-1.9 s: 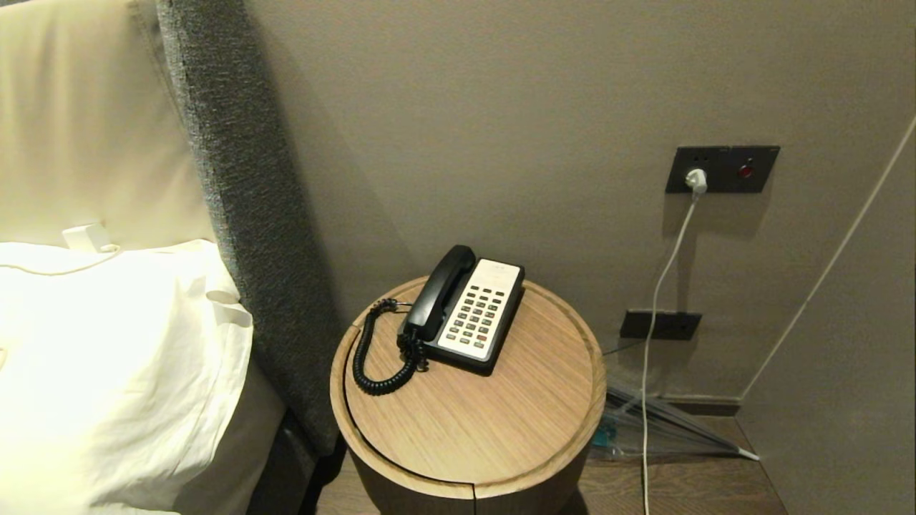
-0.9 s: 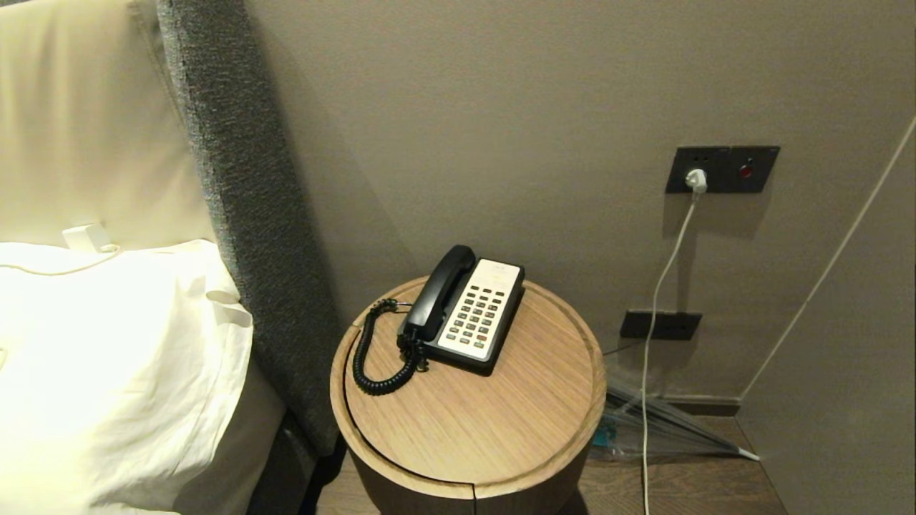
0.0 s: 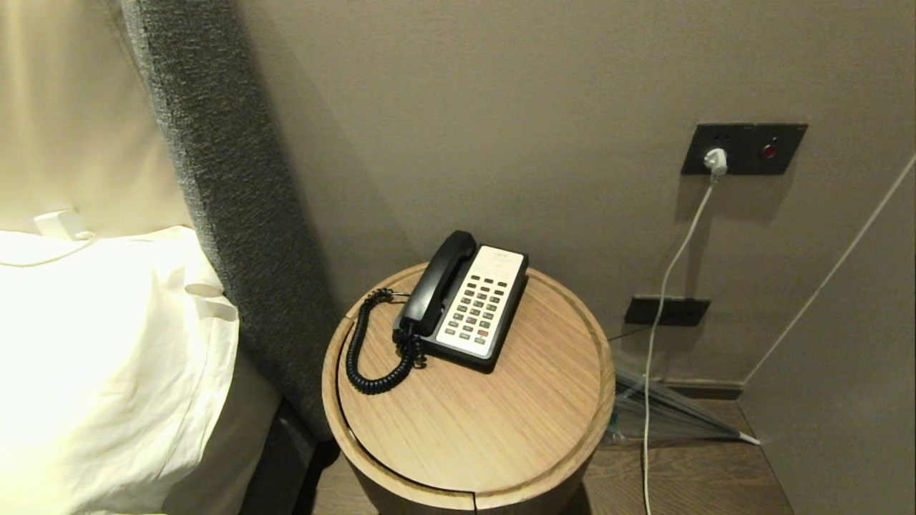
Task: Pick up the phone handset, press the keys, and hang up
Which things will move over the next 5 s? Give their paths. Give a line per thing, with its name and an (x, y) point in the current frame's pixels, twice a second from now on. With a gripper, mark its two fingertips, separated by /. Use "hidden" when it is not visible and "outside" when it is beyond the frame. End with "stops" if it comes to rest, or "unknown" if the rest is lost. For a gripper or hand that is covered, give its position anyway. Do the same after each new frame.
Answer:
black phone handset: (437, 282) (434, 270) (431, 257) (426, 247) (422, 240) stops
phone base with white keypad: (464, 303) (464, 293) (462, 283) (462, 276) stops
robot's left gripper: outside outside outside outside outside outside outside (41, 228)/(44, 229) (305, 175)/(308, 175) (369, 177)/(414, 191) (380, 197)/(450, 231)

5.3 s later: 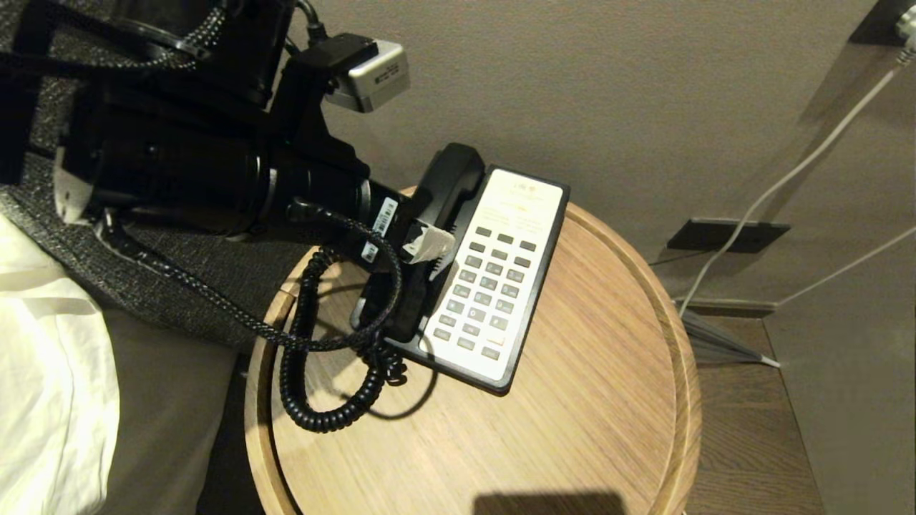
black phone handset: (422, 240) (422, 240) (421, 240) (420, 239) (307, 195) (167, 140) (46, 93) hidden hidden hidden hidden
robot's left gripper: (376, 200)/(450, 240) (372, 196)/(454, 239) (388, 206)/(463, 241) (410, 218)/(443, 233) (410, 205)/(445, 221) (340, 133)/(383, 140) outside outside stops
robot's right gripper: outside outside outside outside outside outside outside outside outside outside (805, 247)/(805, 247)

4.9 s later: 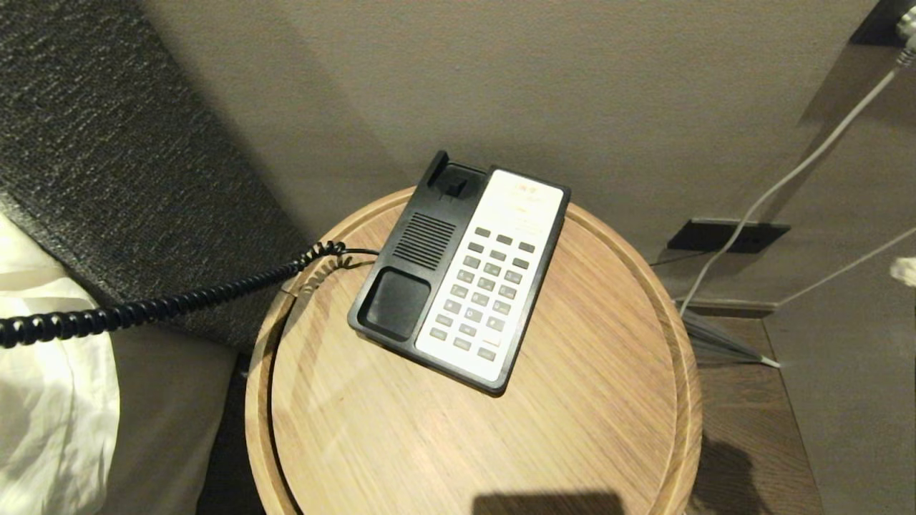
robot's right gripper: (905, 272)/(905, 272) (615, 215)/(616, 215) (552, 261)/(553, 261) (529, 264)/(530, 264) (513, 273)/(515, 273) (504, 263)/(506, 263) (507, 268)/(509, 268) (508, 272)/(510, 272) (515, 275)/(516, 274) (521, 271)/(522, 271) (515, 288)/(517, 288)

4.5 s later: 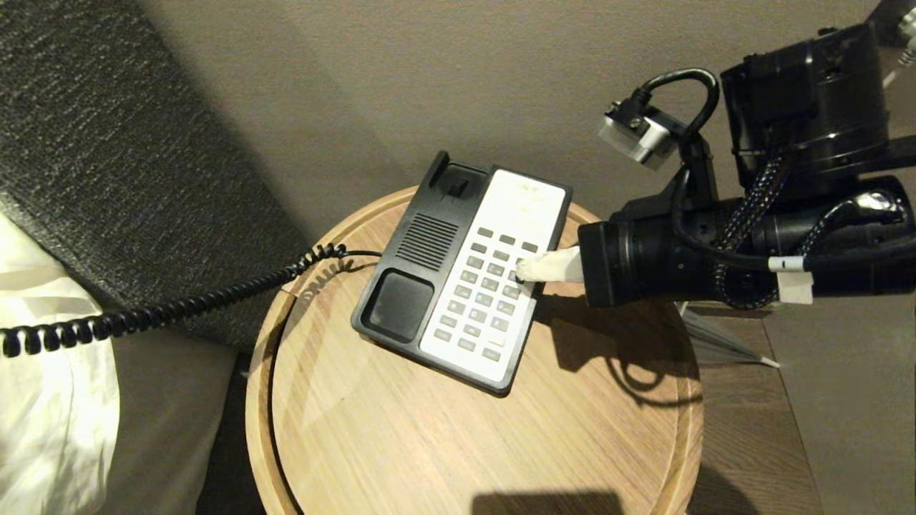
robot's right gripper: (521, 270)/(522, 270) (516, 288)/(517, 288) (509, 293)/(511, 292) (506, 295)/(508, 295) (502, 293)/(503, 292) (499, 300)/(500, 300) stops

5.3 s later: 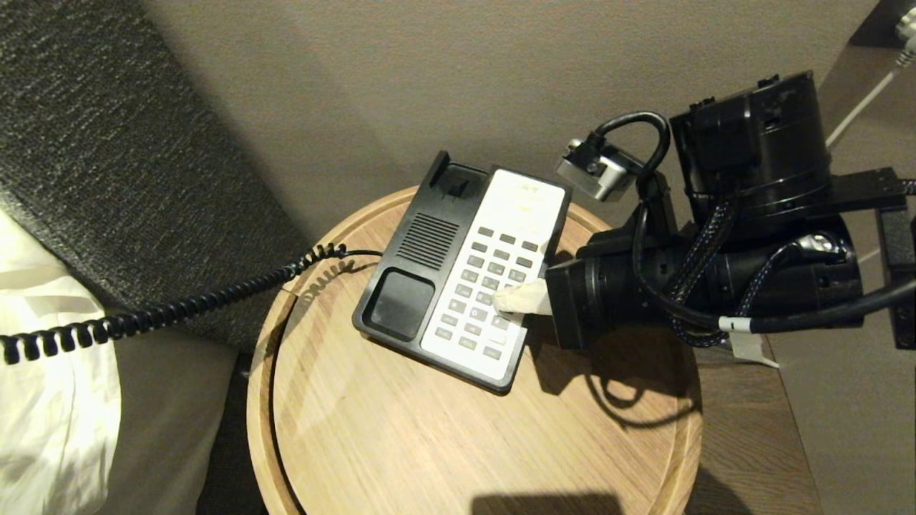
robot's right gripper: (505, 295)/(506, 294) (502, 303)/(503, 302) (506, 328)/(508, 327) (508, 332)/(509, 331) (513, 343)/(515, 342) (508, 345)/(510, 344) (504, 350)/(505, 349) (504, 353)/(505, 352) (512, 345)/(514, 344) (525, 331)/(526, 330) (621, 259)/(623, 259)

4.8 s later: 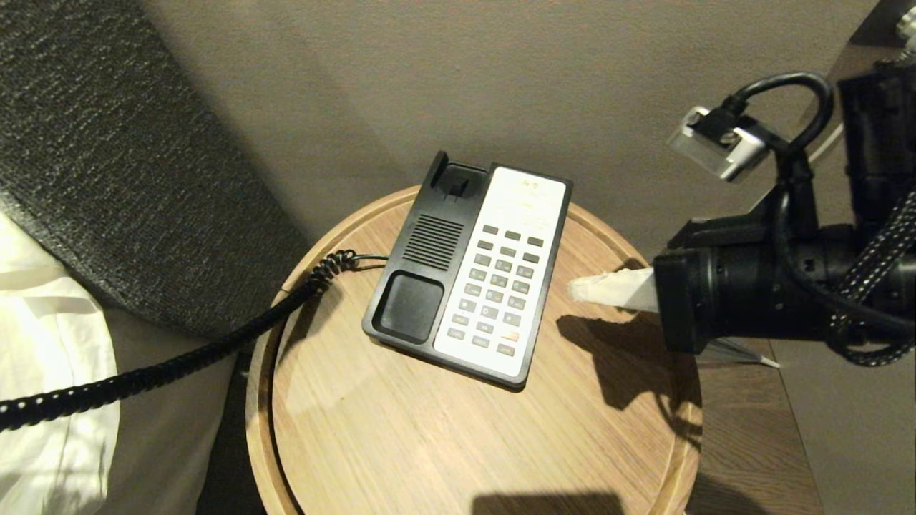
black phone handset: hidden hidden (405, 224) (415, 245) (421, 240) stops
robot's left gripper: outside (270, 121)/(313, 112) (403, 188)/(448, 191) (404, 218)/(446, 223) (417, 211)/(457, 214) (421, 224)/(460, 228) (412, 220)/(449, 223) (418, 225)/(454, 229) (417, 229)/(450, 232) (417, 232)/(450, 236) (404, 221)/(464, 232)
robot's right gripper: (574, 288)/(575, 287) (673, 235)/(674, 235) (702, 247)/(703, 247) (717, 243)/(717, 242) (718, 249)/(719, 249) (719, 248)/(720, 248) (717, 247)/(718, 247) (718, 245)/(719, 244) (718, 249)/(719, 249) (715, 254)/(716, 253) (714, 258)/(715, 257)

